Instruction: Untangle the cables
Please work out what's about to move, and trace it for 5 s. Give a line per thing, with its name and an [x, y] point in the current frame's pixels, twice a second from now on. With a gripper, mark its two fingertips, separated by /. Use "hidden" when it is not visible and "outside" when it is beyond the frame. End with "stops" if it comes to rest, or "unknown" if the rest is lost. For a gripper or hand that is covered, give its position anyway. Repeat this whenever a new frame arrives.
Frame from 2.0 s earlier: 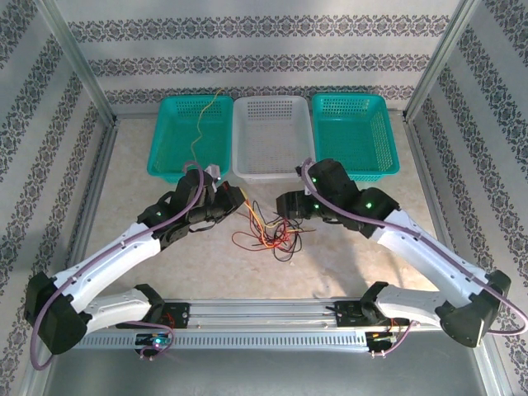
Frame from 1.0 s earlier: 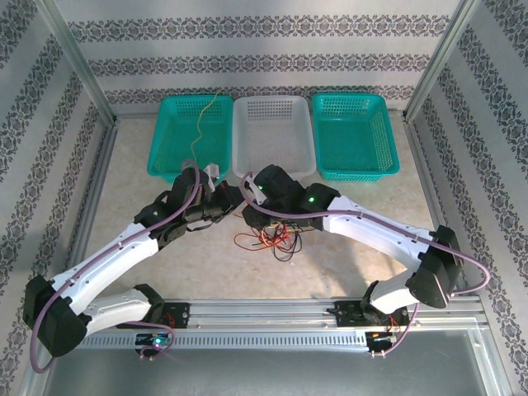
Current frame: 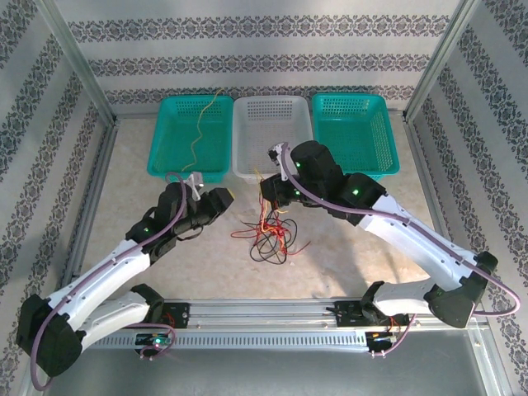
yellow cable: [267, 210] [264, 209] [262, 203] [263, 185] [259, 164] [254, 161] [255, 161] [260, 146] [265, 132] [250, 117] [245, 116]
red cable: [266, 218] [266, 219] [263, 225] [256, 235] stops
robot's left gripper: [227, 202]/[233, 196] [248, 190]/[256, 183] [250, 184]/[252, 182] [236, 175]/[239, 171] [247, 152]/[248, 150] [248, 147]/[248, 147] [237, 144]/[237, 144] [212, 156]/[212, 156] [225, 157]/[239, 158] [235, 146]/[250, 149] [246, 127]/[253, 129]
robot's right gripper: [260, 188]/[261, 187] [248, 181]/[248, 181] [247, 182]/[247, 182] [258, 161]/[258, 161] [250, 148]/[250, 148] [249, 148]/[250, 148] [266, 159]/[266, 159] [279, 152]/[279, 152] [267, 110]/[268, 110] [254, 92]/[255, 92] [250, 86]/[250, 86]

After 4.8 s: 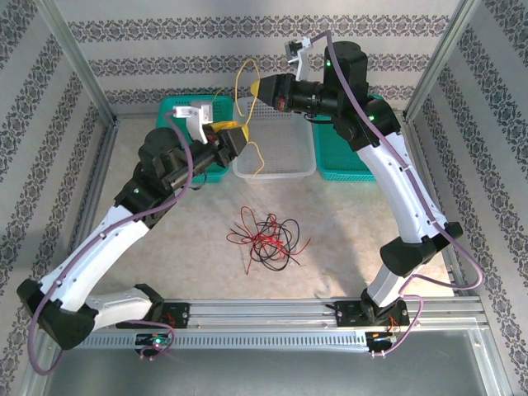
yellow cable: [248, 116] [241, 117] [222, 125] [198, 140] [193, 147] [183, 148] stops
red cable: [255, 236] [255, 236] [255, 236] [255, 236] [255, 236] [255, 236] [255, 236] [253, 234] [247, 217] [241, 176] [239, 166]
red cable: [261, 241] [261, 241] [261, 241] [261, 241] [261, 241] [261, 241] [261, 241] [260, 241] [256, 243] [251, 246] [251, 247]
red cable: [276, 243] [276, 243] [276, 243] [276, 243] [276, 243] [276, 243] [276, 243] [275, 244] [271, 246] [264, 250] [263, 250]
robot's left gripper: [237, 125]/[246, 128] [250, 128]/[250, 128] [200, 103]/[200, 103] [195, 115]/[195, 115] [187, 127]/[207, 124] [193, 156]/[213, 151] [206, 206]/[222, 202] [204, 210]/[220, 206] [208, 206]/[223, 202] [222, 186]/[235, 182] [220, 173]/[238, 175]
robot's right gripper: [252, 89]/[253, 89] [247, 85]/[248, 86] [287, 101]/[302, 109] [330, 145]/[345, 152] [329, 144]/[345, 152] [281, 174]/[298, 177] [257, 209]/[275, 210] [239, 219]/[255, 218] [226, 191]/[227, 191] [241, 144]/[242, 144] [242, 142]/[242, 142]

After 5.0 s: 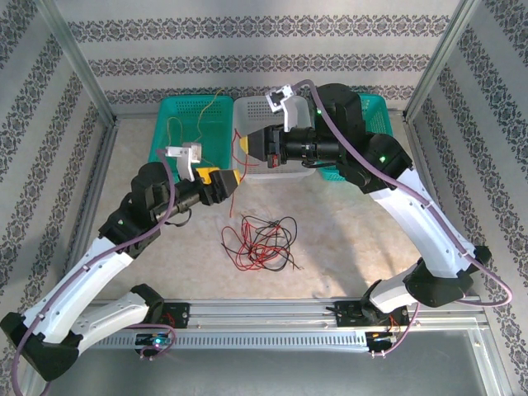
red cable: [239, 166] [238, 183] [242, 177] [245, 179] [318, 140] [356, 115] [346, 131] [341, 139] stops
red cable: [251, 247] [251, 247] [251, 247] [251, 247] [251, 247] [251, 247] [251, 247] [251, 247] [251, 247] [251, 247] [253, 236]
robot's left gripper: [220, 171]/[238, 173] [229, 159]/[238, 161] [225, 150]/[225, 150] [220, 151]/[221, 152] [210, 164]/[227, 164] [213, 179]/[230, 178] [204, 184]/[226, 182] [212, 207]/[230, 203] [225, 224]/[238, 220] [235, 231]/[244, 228] [247, 229]/[247, 229]
robot's right gripper: [241, 143]/[242, 143] [241, 157]/[241, 157] [247, 169]/[247, 169] [253, 181]/[253, 181] [320, 121]/[320, 121] [364, 83]/[364, 83] [352, 94]/[364, 103] [302, 190]/[319, 193] [275, 230]/[289, 233] [278, 226]/[293, 229] [282, 222]/[297, 226]

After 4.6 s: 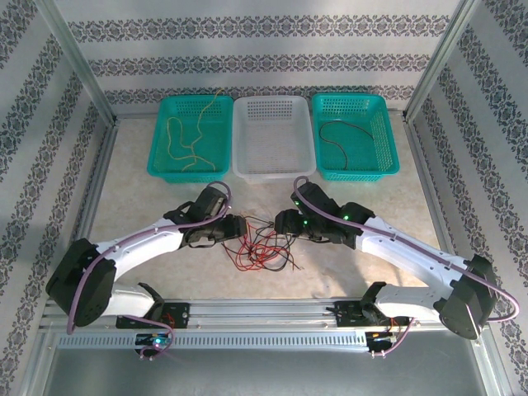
red cable: [251, 247] [254, 233] [257, 220] [261, 206] [261, 196] [269, 197] [263, 195] [271, 183] [279, 171] [283, 168] [285, 165]
red cable: [263, 250] [265, 241] [266, 232] [268, 223] [266, 219] [271, 220] [266, 222] [269, 220] [272, 218] [275, 217] [276, 215]
robot's left gripper: [237, 232]/[245, 230] [249, 223]/[249, 223] [252, 186]/[252, 186] [246, 177]/[246, 177] [249, 162]/[249, 162] [258, 162]/[258, 162] [254, 153]/[255, 152] [246, 179]/[255, 179] [259, 182]/[264, 184] [256, 189]/[266, 193] [252, 201]/[262, 202]
robot's right gripper: [279, 225]/[294, 229] [282, 219]/[297, 223] [279, 203]/[294, 207] [279, 181]/[297, 183] [270, 185]/[290, 181] [259, 179]/[281, 169] [262, 176]/[263, 176] [280, 154]/[281, 154] [277, 144]/[277, 144] [281, 142]/[282, 142] [285, 136]/[286, 136]

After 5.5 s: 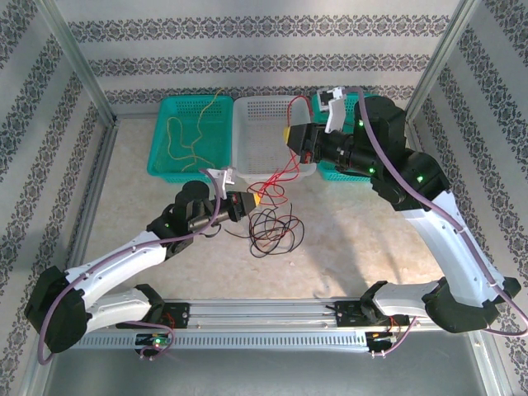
red cable: [285, 161] [290, 158] [295, 154] [300, 151] [295, 147] [299, 132] [318, 116] [311, 138] [303, 156] [298, 158] [307, 160]
red cable: [274, 213] [278, 211] [282, 208] [286, 206] [277, 206] [263, 209] [246, 221] [245, 223] [243, 228] stops
robot's left gripper: [259, 197]/[259, 197] [241, 202]/[248, 202] [232, 177]/[249, 186] [248, 184]/[262, 193] [259, 191]/[270, 199] [259, 191]/[259, 191] [211, 235]/[212, 234] [213, 205]/[230, 202] [229, 176]/[246, 182] [257, 177]/[268, 185] [274, 187]/[274, 187]
robot's right gripper: [285, 133]/[285, 133] [301, 122]/[301, 122] [302, 124]/[303, 125] [302, 125]/[302, 125] [298, 120]/[298, 120] [304, 110]/[304, 110] [337, 96]/[337, 96] [323, 122]/[323, 122] [308, 140]/[308, 140] [298, 141]/[298, 141] [300, 129]/[300, 130]

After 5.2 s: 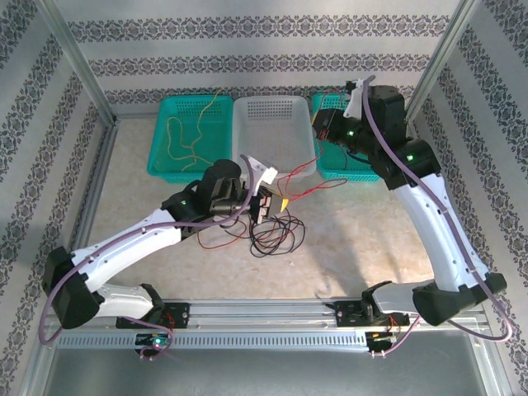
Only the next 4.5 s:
red cable: [314, 162] [323, 158] [341, 148] [372, 131] [403, 113] [361, 134] [368, 139] [379, 140] [368, 140] [361, 143]
robot's left gripper: [286, 202]/[286, 202] [312, 223]/[312, 223] [215, 186]/[215, 186] [203, 187]/[227, 180] [201, 183]/[224, 178] [202, 190]/[225, 185] [201, 198]/[224, 193] [201, 199]/[223, 195] [203, 204]/[225, 200] [209, 207]/[230, 203]
robot's right gripper: [315, 118]/[316, 118] [325, 105]/[325, 105] [400, 110]/[400, 110] [418, 81]/[418, 81] [459, 60]/[459, 61] [389, 116]/[389, 116] [360, 120]/[378, 131] [379, 99]/[408, 113] [356, 122]/[385, 132] [360, 135]/[391, 133]

